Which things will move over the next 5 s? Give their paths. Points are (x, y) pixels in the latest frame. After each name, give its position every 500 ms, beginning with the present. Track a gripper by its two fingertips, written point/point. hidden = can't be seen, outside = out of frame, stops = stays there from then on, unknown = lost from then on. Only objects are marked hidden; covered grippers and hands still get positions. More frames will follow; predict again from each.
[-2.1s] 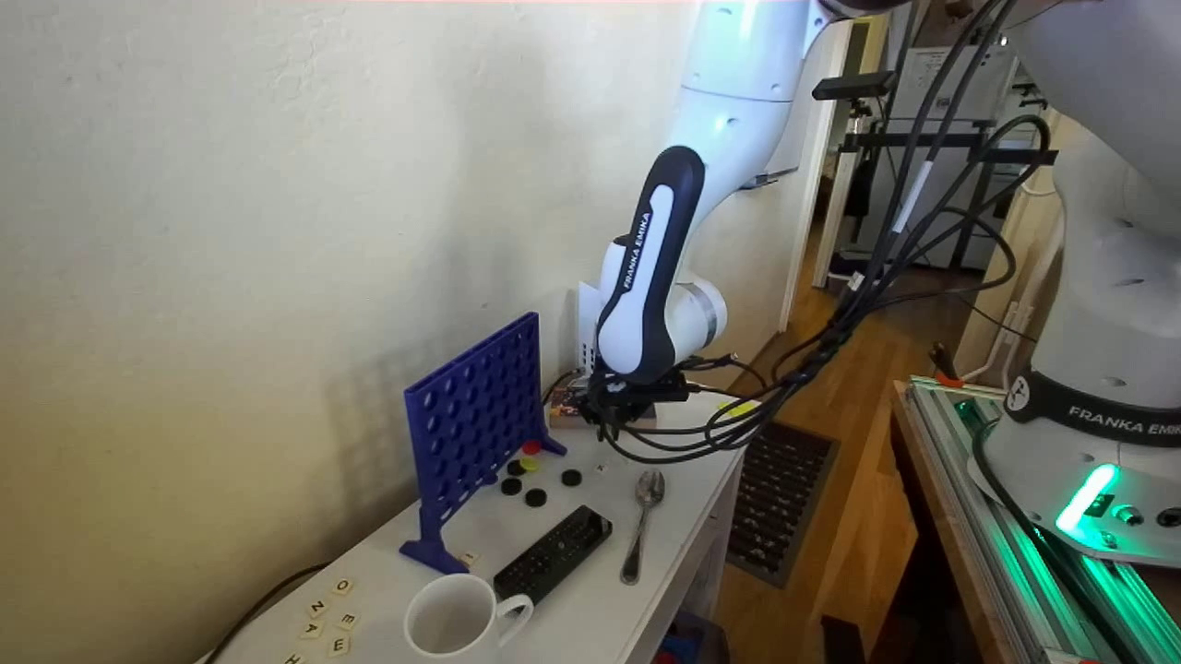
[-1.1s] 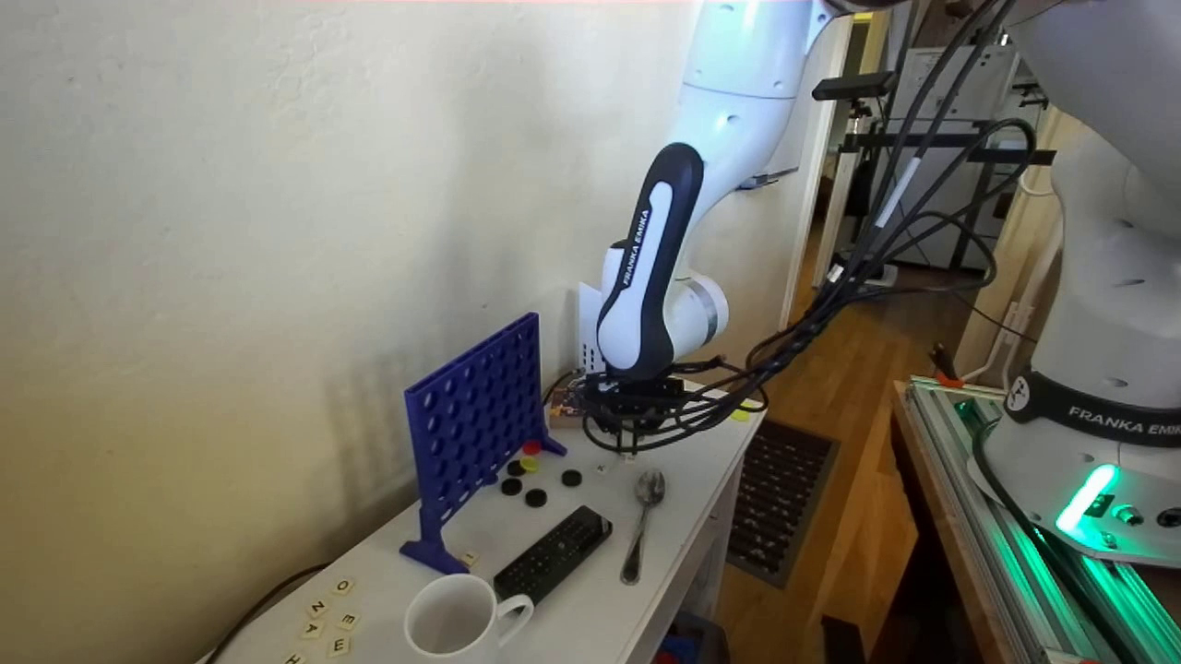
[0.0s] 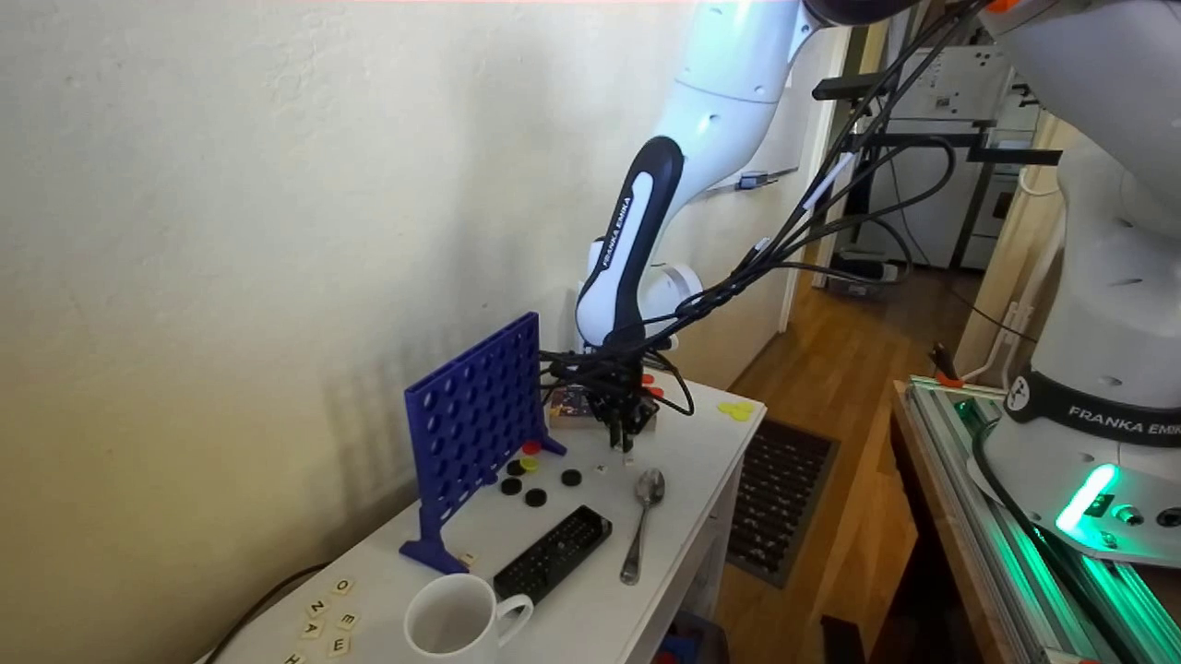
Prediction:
gripper: (627, 448)/(617, 445) (633, 450)/(607, 440) (636, 441)/(592, 425) (637, 446)/(591, 432) (643, 450)/(596, 437) (646, 453)/(598, 443) (637, 448)/(610, 441) (660, 441)/(659, 441) (653, 449)/(652, 449) (651, 455)/(650, 455) (640, 454)/(639, 454)

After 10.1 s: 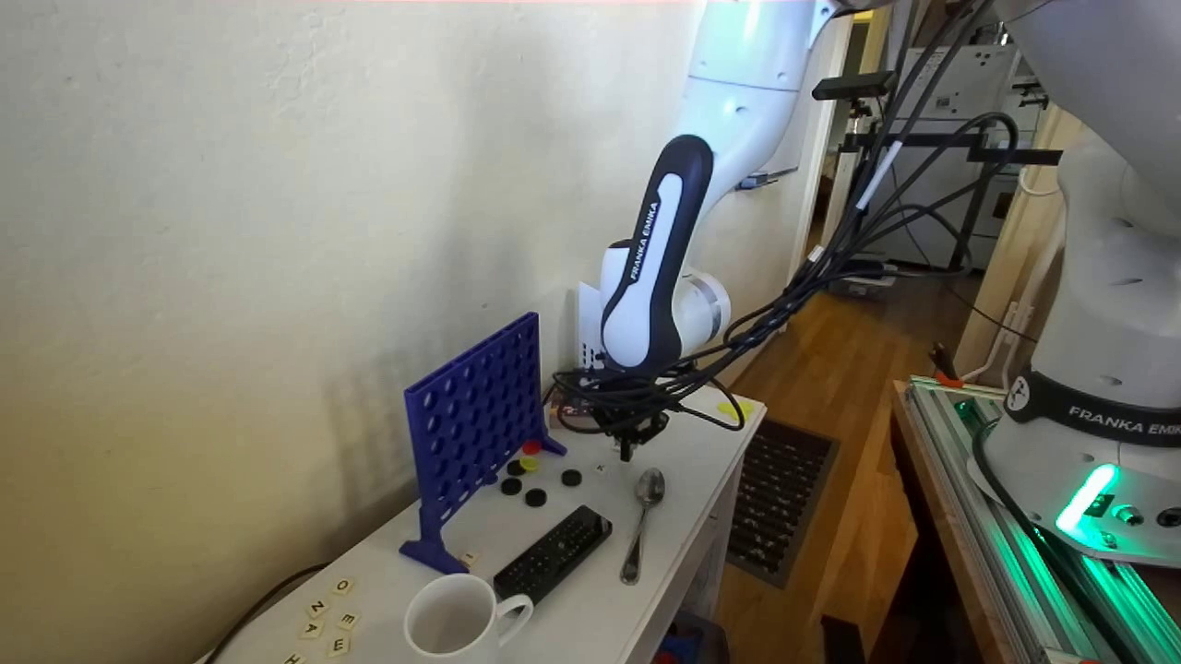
gripper: (626, 458)/(626, 458) (620, 456)/(620, 456) (608, 452)/(608, 452) (611, 448)/(611, 448) (596, 436)/(596, 436) (598, 446)/(597, 446) (600, 446)/(600, 446) (601, 453)/(601, 453) (599, 460)/(598, 460) stops

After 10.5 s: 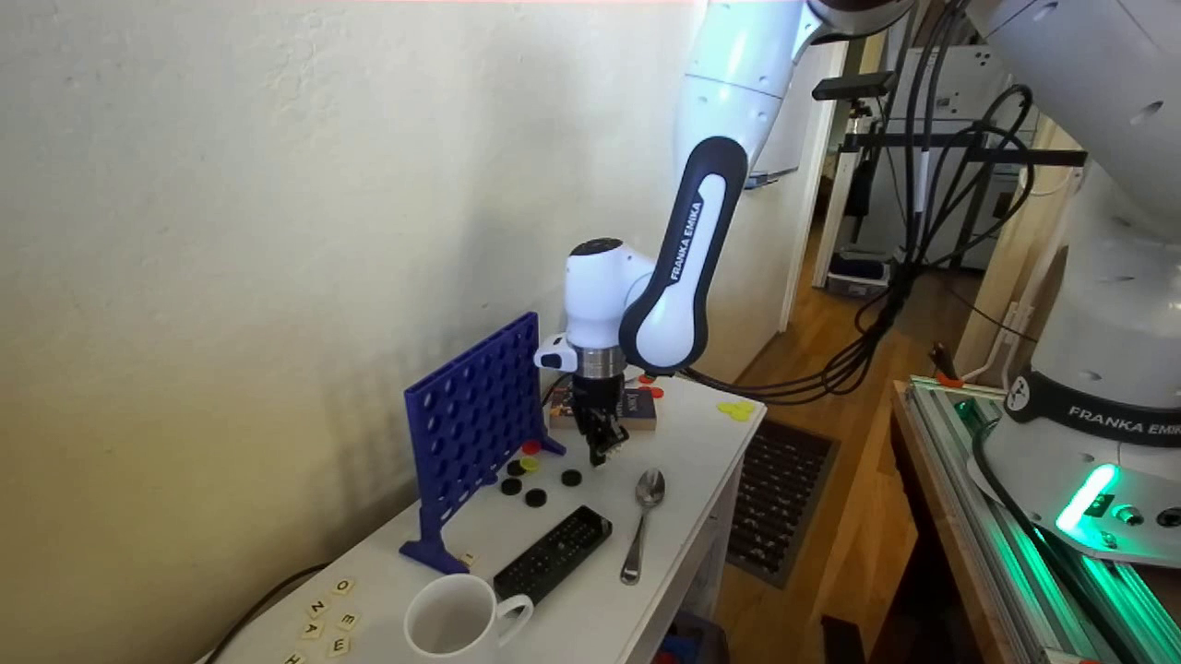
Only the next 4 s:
gripper: (597, 463)/(598, 463) (598, 462)/(598, 462) (598, 461)/(599, 461) (600, 459)/(601, 459) (602, 459)/(603, 460) (606, 460)/(607, 460) (602, 461)/(603, 461) (610, 444)/(610, 444) (633, 373)/(642, 378)

